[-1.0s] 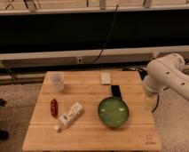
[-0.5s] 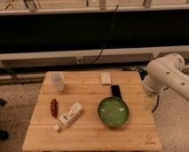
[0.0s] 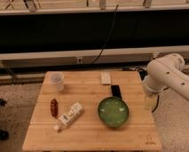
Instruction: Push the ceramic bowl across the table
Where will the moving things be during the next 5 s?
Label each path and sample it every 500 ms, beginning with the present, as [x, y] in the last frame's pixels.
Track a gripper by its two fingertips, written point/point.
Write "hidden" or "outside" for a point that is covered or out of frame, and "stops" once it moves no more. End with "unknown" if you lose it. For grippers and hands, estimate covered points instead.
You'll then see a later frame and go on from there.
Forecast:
robot's right gripper: [146, 109]/[141, 87] [146, 109]/[141, 87] [141, 113]/[136, 92] [137, 116]/[131, 95] [133, 117]/[127, 97] [132, 113]/[128, 101] [130, 108]/[129, 106] [129, 109]/[128, 107] [126, 110]/[125, 109] [126, 111]/[125, 110] [125, 112]/[124, 110]

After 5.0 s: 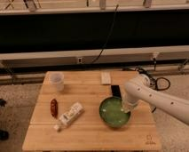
green ceramic bowl: [115, 112] [115, 112] [115, 112] [115, 112] [115, 112] [115, 111] [115, 110] [116, 109] [116, 107] [116, 106] [117, 105]
flat black rectangular bar: [116, 93] [116, 93] [116, 93] [116, 93] [116, 93] [116, 93] [116, 92] [116, 90] [117, 89] [117, 88] [117, 87]
robot's right gripper: [125, 112]/[124, 110] [123, 112]/[122, 110] [119, 111]/[118, 110] [118, 108]/[117, 107] [117, 105]/[115, 104] [118, 104]/[116, 101] [118, 103]/[116, 100] [118, 102]/[116, 100] [119, 101]/[117, 99] [119, 100]/[117, 99] [119, 99]/[117, 98]

